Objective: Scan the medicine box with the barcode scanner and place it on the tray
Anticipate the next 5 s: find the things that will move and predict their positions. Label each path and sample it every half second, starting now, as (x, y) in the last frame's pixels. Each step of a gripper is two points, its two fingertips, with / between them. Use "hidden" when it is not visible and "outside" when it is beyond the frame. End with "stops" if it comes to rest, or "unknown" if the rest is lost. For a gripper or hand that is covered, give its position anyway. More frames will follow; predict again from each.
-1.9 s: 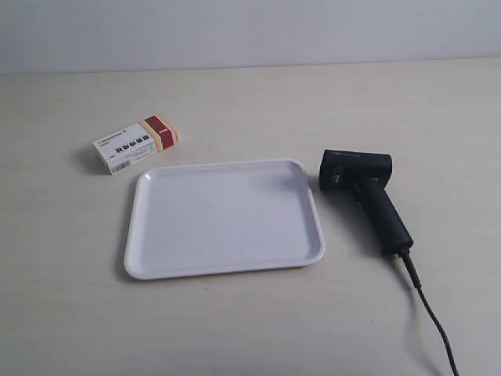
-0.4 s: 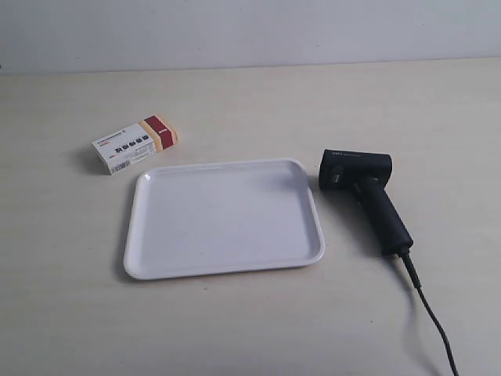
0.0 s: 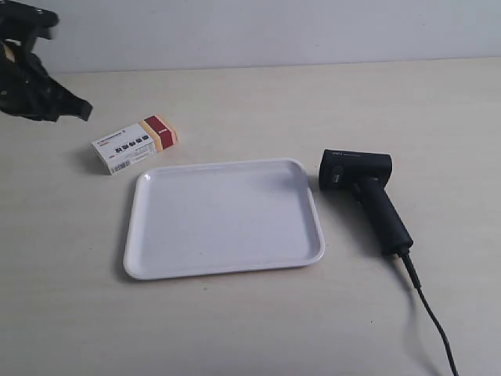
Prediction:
white and red medicine box: (135, 144) (135, 144) (135, 144) (133, 136) (128, 111) (135, 144) (140, 154) (145, 164) (147, 172) (148, 177) (151, 180)
black barcode scanner: (368, 195) (368, 195) (368, 195) (368, 195) (368, 195) (368, 195) (367, 195) (366, 196) (359, 199) (348, 204) (346, 205)
robot's left gripper: (55, 113)/(56, 113) (110, 112)/(135, 127) (128, 120)/(161, 156) (144, 135)/(164, 156) (123, 64)/(154, 73) (145, 139)/(175, 134) (141, 135)/(172, 131) (148, 141)/(179, 139) (148, 166)/(181, 167) (143, 161)/(181, 168) (142, 160)/(180, 168)
robot's right gripper: outside outside outside outside outside (479, 182)/(483, 183) (340, 191)/(394, 191) (342, 196)/(382, 193) (334, 179)/(373, 170) (321, 204)/(361, 189) (329, 206)/(371, 189)

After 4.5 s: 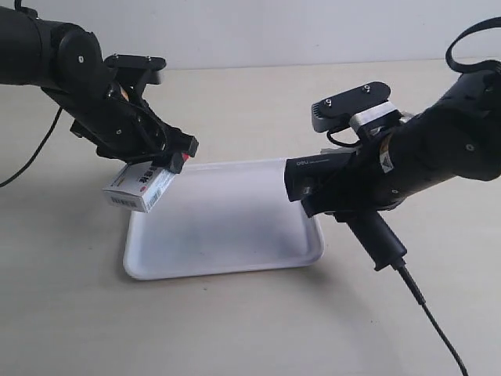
white and red medicine box: (148, 177) (151, 180) (155, 183) (158, 185) (158, 181) (159, 178) (158, 178) (160, 182) (173, 195) (193, 208) (198, 210)
black barcode scanner: (348, 204) (346, 205) (345, 207) (345, 207) (351, 202) (358, 197) (357, 197) (370, 193) (383, 194) (384, 202) (395, 193)
robot's left gripper: (143, 161)/(181, 168) (142, 160)/(180, 168) (142, 163)/(181, 168) (151, 173)/(190, 178) (151, 165)/(190, 171) (154, 164)/(192, 169) (154, 164)/(192, 169) (152, 164)/(190, 170) (173, 178)/(210, 191) (193, 189)/(227, 206) (183, 164)/(239, 197)
robot's right gripper: (321, 204)/(361, 189) (329, 206)/(371, 189) (329, 196)/(372, 181) (315, 209)/(357, 191) (331, 196)/(376, 179) (333, 196)/(378, 177) (320, 202)/(363, 182) (341, 190)/(386, 171) (361, 192)/(405, 184) (362, 209)/(402, 203) (357, 168)/(432, 163)

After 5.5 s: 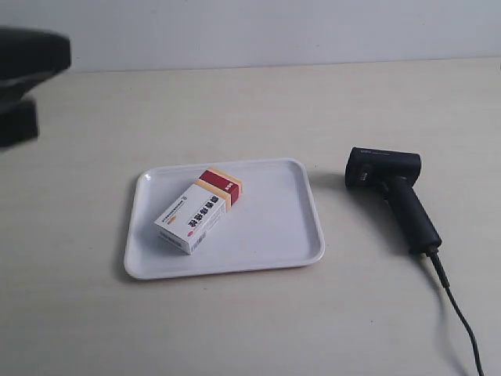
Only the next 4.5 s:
robot's left gripper: (62, 54)/(64, 55) (15, 248)/(17, 249) outside stops
robot's right gripper: outside (498, 146)/(499, 146) (499, 146)/(499, 146) (499, 146)/(499, 146) (499, 149)/(499, 149) (492, 161)/(494, 161) outside outside outside outside

